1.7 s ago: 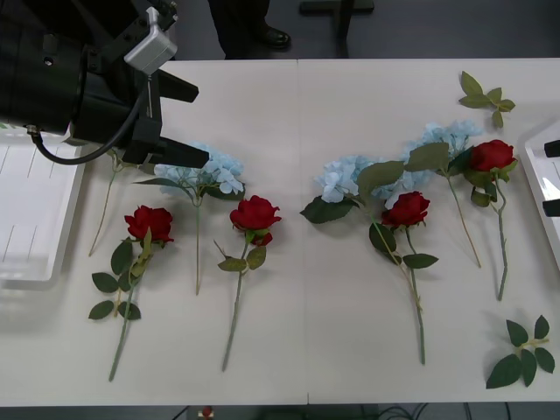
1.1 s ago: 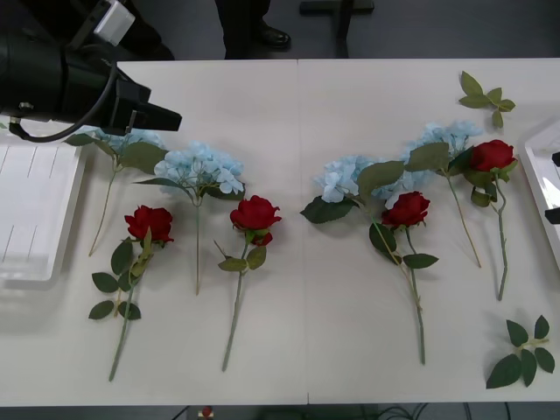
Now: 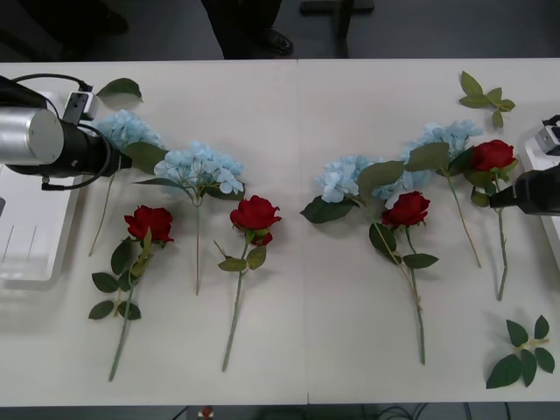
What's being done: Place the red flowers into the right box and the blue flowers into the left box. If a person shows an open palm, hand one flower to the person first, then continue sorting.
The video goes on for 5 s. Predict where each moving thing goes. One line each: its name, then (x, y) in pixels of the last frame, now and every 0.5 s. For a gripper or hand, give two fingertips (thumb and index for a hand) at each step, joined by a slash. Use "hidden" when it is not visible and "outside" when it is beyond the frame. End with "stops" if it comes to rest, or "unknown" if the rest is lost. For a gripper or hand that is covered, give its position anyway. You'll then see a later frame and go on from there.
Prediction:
blue hydrangea flower: (118, 157) (118, 157) (118, 157) (119, 157) (109, 77) (22, 59) hidden hidden (4, 179) stops
red rose: (493, 187) (493, 187) (493, 187) (488, 186) (495, 175) hidden hidden hidden hidden hidden hidden
robot's left gripper: (127, 162)/(81, 157) (139, 180)/(95, 170) (139, 191)/(102, 182) (120, 186)/(120, 186) (110, 115)/(110, 115) outside outside outside outside outside (137, 153)/(89, 154)
robot's right gripper: (495, 202)/(540, 205) (489, 210)/(534, 214) (475, 213)/(519, 215) (474, 215)/(494, 217) (487, 213)/(487, 213) outside outside outside outside (546, 178)/outside (463, 193)/(500, 175)

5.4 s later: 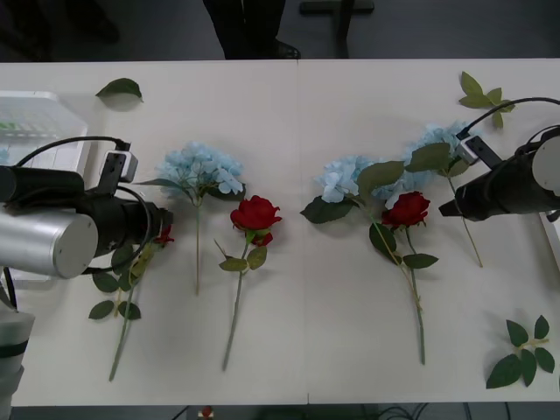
red rose: (141, 261) (141, 261) (141, 261) (141, 261) (131, 252) (114, 238) (120, 200) (161, 126) (169, 111) stops
blue hydrangea flower: (442, 166) (440, 168) (449, 145) (458, 123) (460, 127) (456, 149) (453, 163) (453, 163) (453, 163) (453, 163) (453, 141)
robot's left gripper: (168, 217)/(121, 211) (132, 251)/(82, 239) (149, 259)/(103, 246) (161, 252)/(117, 240) (149, 244)/(140, 241) (137, 242)/(137, 242) (131, 184)/(130, 184) (181, 105)/(181, 104) stops
robot's right gripper: (445, 209)/(480, 189) (443, 212)/(464, 199) (455, 206)/(456, 205) (477, 175)/(477, 175) (484, 171)/(485, 170) (488, 183)/(515, 163) (481, 185)/(508, 162) (481, 189)/(515, 165) (465, 207)/(499, 185) (458, 204)/(473, 193) (479, 192)/(480, 191)

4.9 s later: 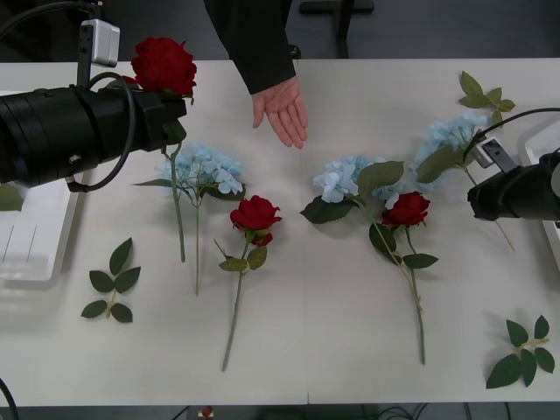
red rose: (169, 111) (169, 111) (169, 111) (169, 111) (169, 111) (176, 110) (214, 105) (255, 99) (316, 84) (359, 77) (359, 77)
blue hydrangea flower: (455, 161) (446, 62) (430, 22) (409, 22) (391, 21) (382, 18) hidden hidden hidden hidden hidden
human hand: (255, 127)/(290, 146) (257, 128)/(291, 147) (294, 105)/(321, 125) (355, 65)/(371, 89) (400, 30)/(408, 57) (385, 16)/(398, 45) outside outside outside outside outside
robot's left gripper: (181, 105)/(180, 105) (181, 105)/(180, 105) (181, 105)/(180, 105) (181, 105)/(180, 105) (181, 105)/(180, 105) (181, 105)/(181, 105) (205, 95)/(205, 95) (268, 88)/(268, 88) (335, 54)/(334, 54) (372, 61)/(371, 61) (371, 61)/(371, 61)
robot's right gripper: (473, 194)/(473, 194) (487, 100)/(487, 100) (425, 3)/(425, 2) outside outside (391, 4)/outside (469, 58)/(506, 33) (477, 155)/(493, 122) (455, 206)/(450, 184) (418, 205)/(414, 186) (385, 204)/(385, 187)

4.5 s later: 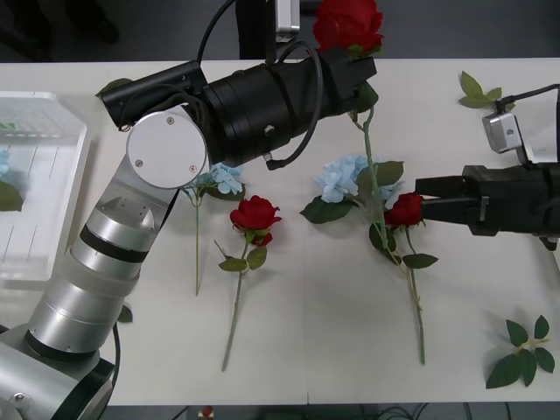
red rose: (359, 77) (359, 77) (359, 77) (359, 77) (353, 81) (436, 71) (535, 87) hidden hidden hidden hidden
blue hydrangea flower: (199, 186) (199, 186) (199, 186) (199, 186) (199, 186) (199, 186) (199, 186) (199, 186) (199, 186) (192, 179) (161, 148)
robot's left gripper: (372, 61)/(371, 61) (371, 61)/(371, 61) (371, 61)/(371, 61) (371, 61)/(370, 61) (383, 57)/(360, 65) (332, 83)/(296, 94) (199, 173)/(163, 171) (176, 262)/(124, 259) (209, 227)/(162, 224) (210, 214)/(183, 211) (191, 207)/(190, 207)
robot's right gripper: (418, 205)/(414, 186) (385, 204)/(385, 187) (366, 201)/(366, 187) (356, 195)/(356, 195) (356, 195)/(356, 195) (420, 174)/(420, 174) outside outside outside outside outside

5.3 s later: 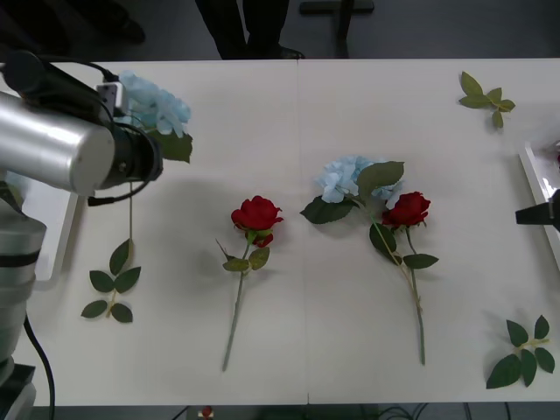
blue hydrangea flower: (143, 129) (10, 68) (6, 131) (15, 160) (22, 164) stops
red rose: (408, 246) (408, 246) (408, 246) (408, 246) (408, 246) (409, 245) (410, 245) (413, 244) (444, 219) (468, 146) (453, 42)
human hand: outside outside outside outside (244, 100)/(289, 123) (245, 109)/(288, 133) (247, 125)/(287, 149) (248, 135)/(287, 159) (247, 135)/(283, 158) (250, 133)/(281, 157) (289, 112)/(307, 142)
robot's left gripper: (141, 164)/(140, 164) outside outside outside outside (83, 142)/(26, 143) (133, 143)/(80, 146) (133, 143)/(80, 146) (133, 143)/(80, 146) (129, 141)/(76, 145) (129, 141)/(76, 144)
robot's right gripper: (522, 217)/outside (448, 237)/(494, 235) (422, 268)/(470, 264) (414, 270)/(462, 264) (414, 268)/(461, 261) (396, 270)/(442, 262) (400, 268)/(435, 263) (416, 265)/(417, 265) (445, 250)/(446, 250) (482, 180)/(483, 180) (440, 45)/(441, 45)

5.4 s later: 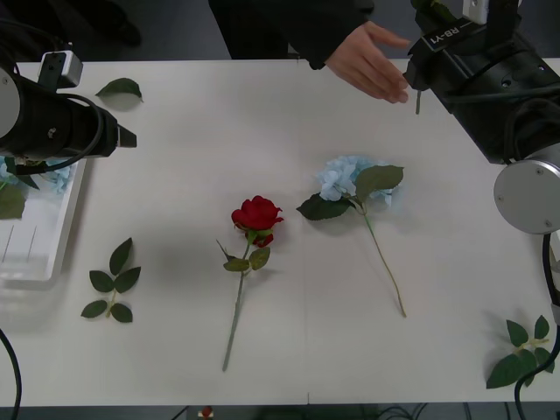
red rose: (248, 250) (248, 250) (248, 250) (248, 250) (248, 250) (248, 250) (248, 250) (247, 250) (245, 233) (234, 168) (225, 114)
human hand: (409, 43)/(407, 86) (418, 60)/(429, 89) outside outside outside outside outside outside outside outside outside
robot's left gripper: (129, 141)/(76, 144) (129, 141)/(76, 144) (129, 141)/(76, 144) (129, 141)/(76, 144) (150, 149)/(97, 150) (249, 221)/(202, 207) (276, 263)/(233, 241) (257, 251)/(229, 238) (250, 238)/(250, 238) (226, 170)/(226, 170) (253, 79)/(252, 79)
robot's right gripper: (424, 5)/(425, 4) (424, 2)/(425, 2) (392, 21)/outside (402, 107)/(457, 77) (426, 219)/(470, 192) (394, 245)/(437, 222) (374, 246)/(416, 223) (359, 247)/(399, 226) (364, 245)/(388, 233) (374, 240)/(378, 238) (368, 232)/(408, 212)

